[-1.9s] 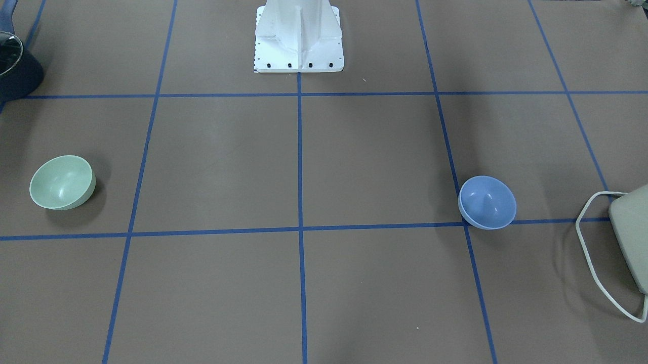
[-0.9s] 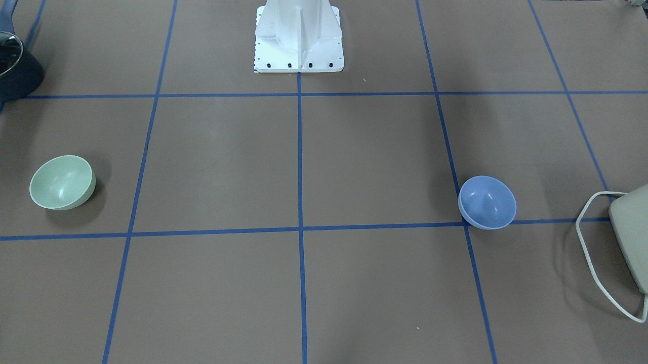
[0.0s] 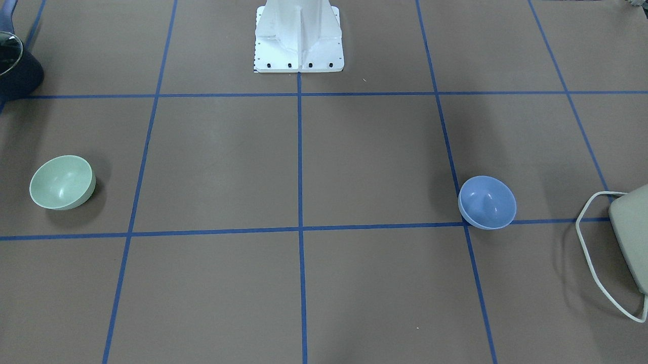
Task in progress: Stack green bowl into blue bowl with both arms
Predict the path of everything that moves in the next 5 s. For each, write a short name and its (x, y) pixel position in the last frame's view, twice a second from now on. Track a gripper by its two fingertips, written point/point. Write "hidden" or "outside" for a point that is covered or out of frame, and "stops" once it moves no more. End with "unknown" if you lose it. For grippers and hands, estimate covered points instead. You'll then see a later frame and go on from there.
blue bowl: (487, 202) (487, 202) (487, 202) (487, 202) (485, 202) (473, 200) (446, 195) (385, 181) (324, 168) (299, 162) (298, 162)
robot's left gripper: outside outside/(609, 173) (566, 202)/(528, 194) (531, 210)/(499, 205) (525, 215)/(503, 211) (507, 213)/(506, 213) (481, 201)/(479, 201) (381, 177)/(380, 176) (333, 168)/(332, 168) (325, 165)/(324, 165) (329, 167)/(324, 166)

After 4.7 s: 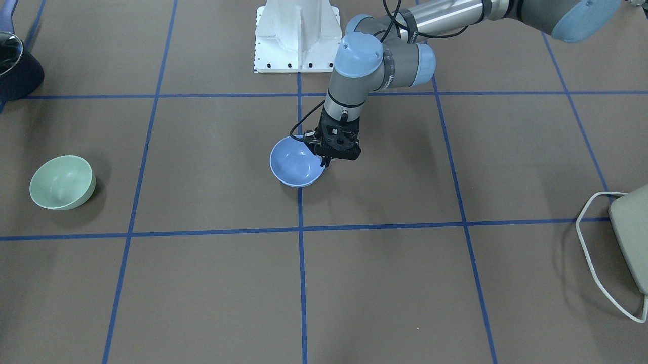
green bowl: (63, 182) (63, 182) (63, 182) (63, 182) (63, 182) (63, 182) (66, 181) (72, 180) (101, 176) (161, 169) (219, 160)
robot's left gripper: (325, 165)/(324, 164) (339, 166)/(318, 163) (449, 173)/(408, 161) outside/(598, 156) outside outside outside outside outside outside outside
robot's right gripper: outside outside outside (4, 168)/outside (29, 175)/outside (47, 187)/(10, 196) (41, 192)/(27, 195) (38, 192)/(36, 192) (63, 185)/(60, 186) (147, 169)/(145, 170) (244, 147)/(242, 147)

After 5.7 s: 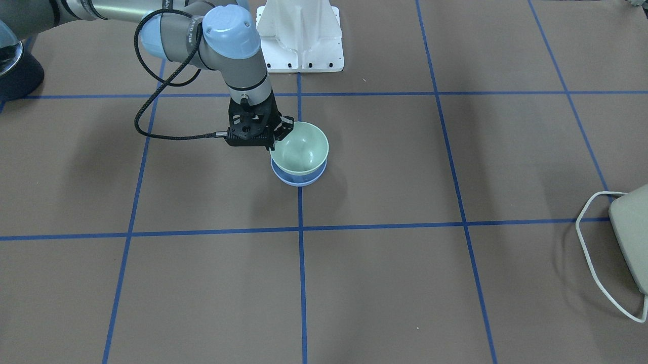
robot's right gripper: (274, 150)/(272, 150) (274, 154)/(272, 154) (275, 157)/(273, 157) (275, 158)/(273, 158) (279, 166)/(257, 166) (202, 204)/(159, 204) (48, 218)/outside outside outside outside outside

